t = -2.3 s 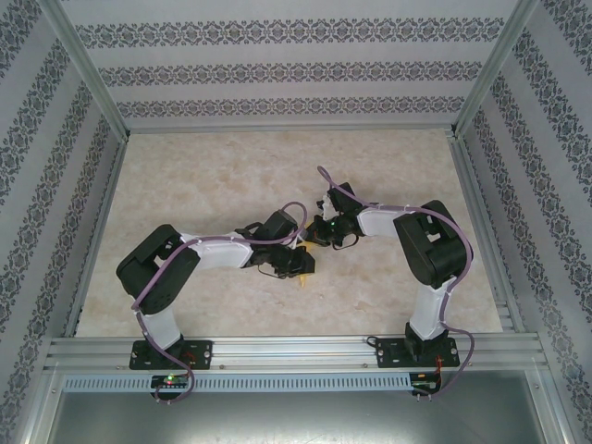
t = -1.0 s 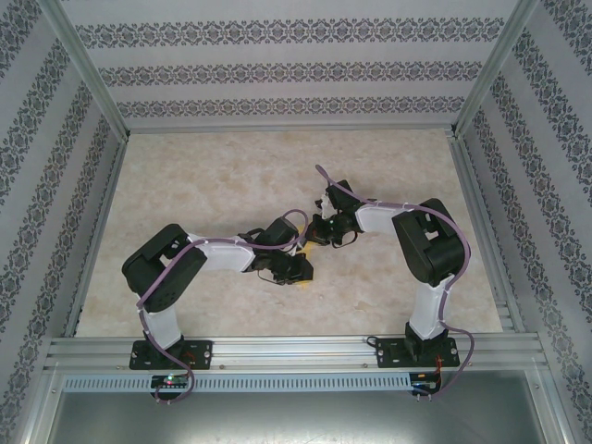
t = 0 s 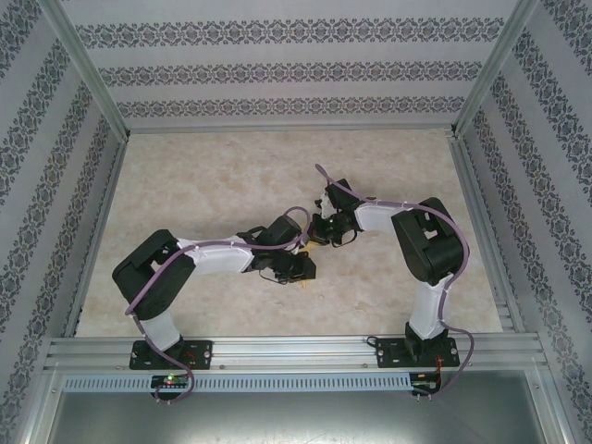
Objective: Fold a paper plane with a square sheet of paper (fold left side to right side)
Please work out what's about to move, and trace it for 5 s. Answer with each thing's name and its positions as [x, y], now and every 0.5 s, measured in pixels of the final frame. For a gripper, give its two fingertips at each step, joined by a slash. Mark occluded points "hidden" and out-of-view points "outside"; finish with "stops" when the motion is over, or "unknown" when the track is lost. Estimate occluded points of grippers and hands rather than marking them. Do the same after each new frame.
robot's left gripper: [311, 279]/[315, 278] [310, 284]/[314, 284] [310, 286]/[313, 285] [310, 287]/[313, 286] [308, 279]/[312, 278] [308, 277]/[311, 276] [307, 280]/[309, 279] [307, 278]/[309, 277] [307, 279]/[310, 278] [287, 228]/[305, 228] [231, 224]/[257, 220]
robot's right gripper: [306, 241]/[306, 241] [305, 241]/[305, 241] [305, 241]/[305, 241] [305, 241]/[305, 241] [305, 241]/[305, 241] [305, 241]/[305, 241] [306, 239]/[306, 239] [307, 227]/[307, 227] [311, 210]/[311, 210] [337, 189]/[350, 193] [302, 243]/[321, 244]

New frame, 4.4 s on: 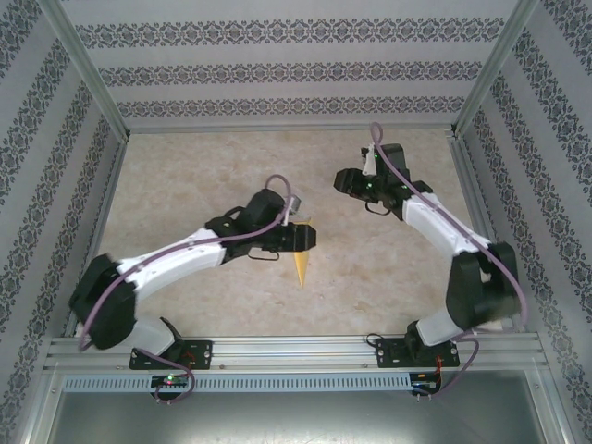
yellow folded paper plane: [301, 246] [299, 246] [297, 246] [296, 254] [308, 258] [309, 259] [307, 259] [304, 231] [303, 212] stops
robot's left gripper: [300, 241]/[315, 241] [235, 224]/[260, 220] [219, 229]/[247, 225] [207, 228]/[236, 225] [208, 229]/[238, 226] [209, 230]/[240, 227] [210, 230]/[240, 227] [211, 228]/[246, 227] [216, 229]/[250, 229] stops
robot's right gripper: [336, 182]/[347, 186] [305, 236]/[324, 237] [306, 252]/[306, 252] [301, 252]/[301, 252] [326, 261]/[338, 262] [311, 277]/[324, 276] [311, 279]/[318, 278] [308, 255]/[308, 255] [308, 224]/[308, 224] [307, 231]/[310, 231] [306, 231]/[314, 230]

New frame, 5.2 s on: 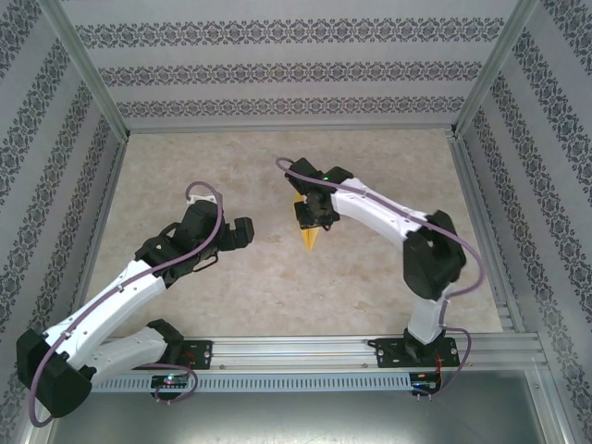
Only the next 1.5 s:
robot's left gripper: [213, 229]/[247, 226] [170, 213]/[203, 201] [157, 219]/[191, 212] [169, 214]/[201, 211]
robot's right gripper: [309, 223]/[319, 221] [362, 213]/[397, 214] [401, 228]/[434, 236] [388, 207]/[420, 210]

